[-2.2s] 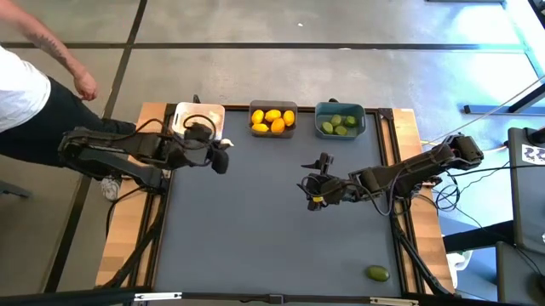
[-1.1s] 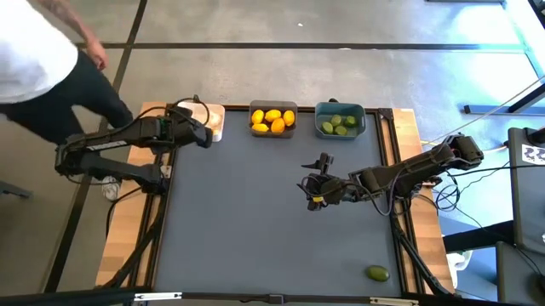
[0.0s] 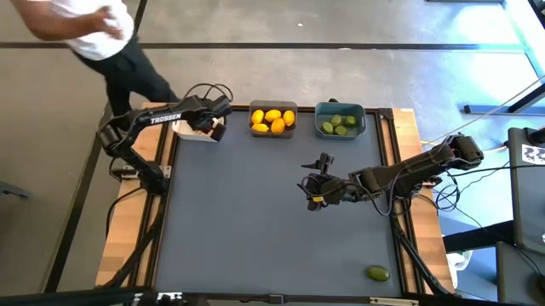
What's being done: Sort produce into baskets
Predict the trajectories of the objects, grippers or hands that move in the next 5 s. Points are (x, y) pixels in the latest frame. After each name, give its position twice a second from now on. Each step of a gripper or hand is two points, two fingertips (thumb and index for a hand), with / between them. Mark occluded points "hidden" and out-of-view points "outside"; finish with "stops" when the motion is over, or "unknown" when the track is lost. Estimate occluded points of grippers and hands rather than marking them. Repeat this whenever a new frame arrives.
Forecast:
green avocado: (378, 273) (378, 273) (378, 273) (378, 273) (378, 273) hidden hidden hidden (344, 167) (333, 125) hidden
hand on the left: outside outside outside outside (258, 13)/(265, 15) outside outside outside (97, 16)/(106, 20) (71, 23)/(82, 26) (41, 20)/(54, 24)
hand on the right: (109, 8)/(121, 31) (205, 0)/(213, 4) outside outside outside outside outside outside outside outside outside
robot's left gripper: (199, 123)/(202, 125) (200, 121)/(210, 127) (221, 135)/(230, 143) (248, 160)/(255, 170) (250, 177)/(256, 188) (250, 179)/(256, 189) (249, 179)/(256, 189) (249, 176)/(256, 187) (249, 172)/(256, 182) stops
robot's right gripper: (297, 183)/(302, 166) (297, 183)/(302, 166) (316, 196)/(318, 178) (353, 245)/(348, 227) (380, 275)/(376, 257) (380, 282)/(378, 264) (377, 273)/(376, 262) (362, 245)/(363, 234) (346, 176)/(350, 167) (335, 133)/(341, 125) (334, 130)/(341, 122)

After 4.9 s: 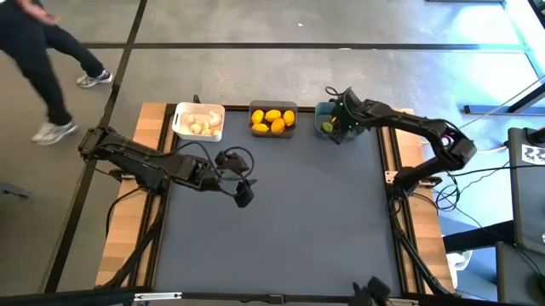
robot's left gripper: (249, 170)/(256, 181) (251, 165)/(256, 176) (247, 171)/(247, 171) (231, 169)/(232, 169) (231, 172)/(231, 173) (220, 171)/(220, 171) stops
robot's right gripper: (336, 129)/(342, 122) (334, 130)/(343, 118) (341, 128)/(343, 125) (349, 141)/(349, 141) (344, 159)/(344, 158) (343, 163)/(343, 162) (342, 167)/(342, 167) stops

